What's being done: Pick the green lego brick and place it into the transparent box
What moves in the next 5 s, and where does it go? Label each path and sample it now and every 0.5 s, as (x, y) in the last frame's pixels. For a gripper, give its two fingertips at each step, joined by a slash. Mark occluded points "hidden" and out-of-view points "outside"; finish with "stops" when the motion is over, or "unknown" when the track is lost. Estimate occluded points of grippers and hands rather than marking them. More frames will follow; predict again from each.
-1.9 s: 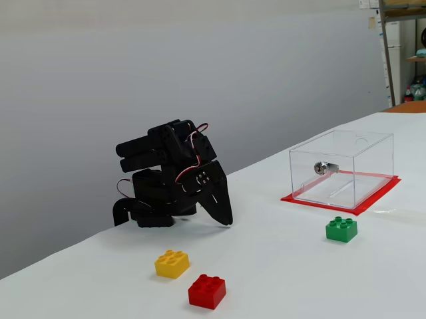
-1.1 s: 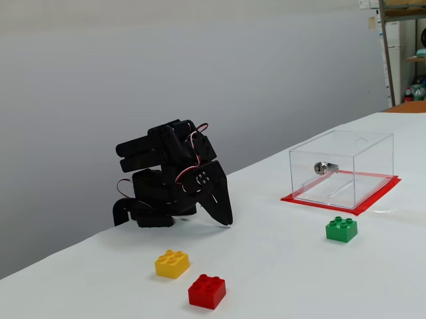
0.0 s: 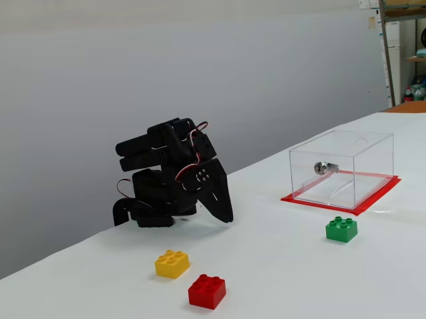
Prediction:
green lego brick: (341, 229) (341, 229) (341, 229) (341, 229) (341, 229) (341, 229) (341, 229) (341, 229) (345, 223) (348, 215) (350, 199)
gripper: (231, 220)/(230, 220) (254, 195)/(254, 195) (286, 170)/(286, 170) (315, 168)/(314, 168) (330, 191)/(329, 192) (331, 200)/(320, 213) (342, 204)/(329, 224) (350, 215)/(338, 235) (348, 223)/(336, 243) (348, 226)/(342, 235) (355, 199)/(348, 208)

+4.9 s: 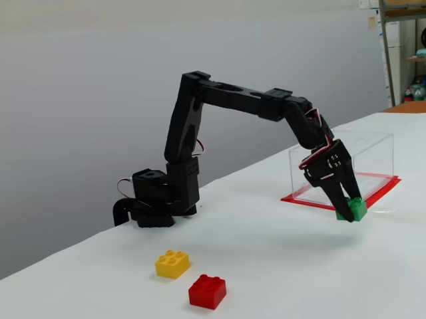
green lego brick: (351, 209) (331, 158) (322, 125) (326, 123) (333, 127) (337, 130) (337, 131) (343, 170) (346, 184) stops
gripper: (355, 209)/(349, 219) (342, 161)/(336, 169) (326, 129)/(325, 134) (318, 117)/(322, 122) (323, 124)/(330, 128) (328, 133)/(335, 137) (328, 133)/(334, 137) (327, 132)/(339, 140) (327, 125)/(340, 132) (306, 121)/(308, 123) (280, 107)/(280, 110)

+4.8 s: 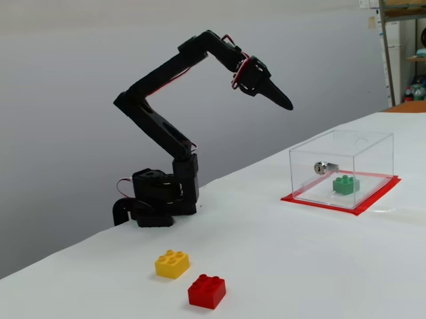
gripper: (289, 111)/(289, 113) (263, 119)/(263, 120) (245, 143)/(245, 143) (249, 183)/(249, 183) (252, 209)/(252, 209) (256, 214)/(256, 214) (241, 222)/(241, 222) (235, 222)/(235, 223) stops

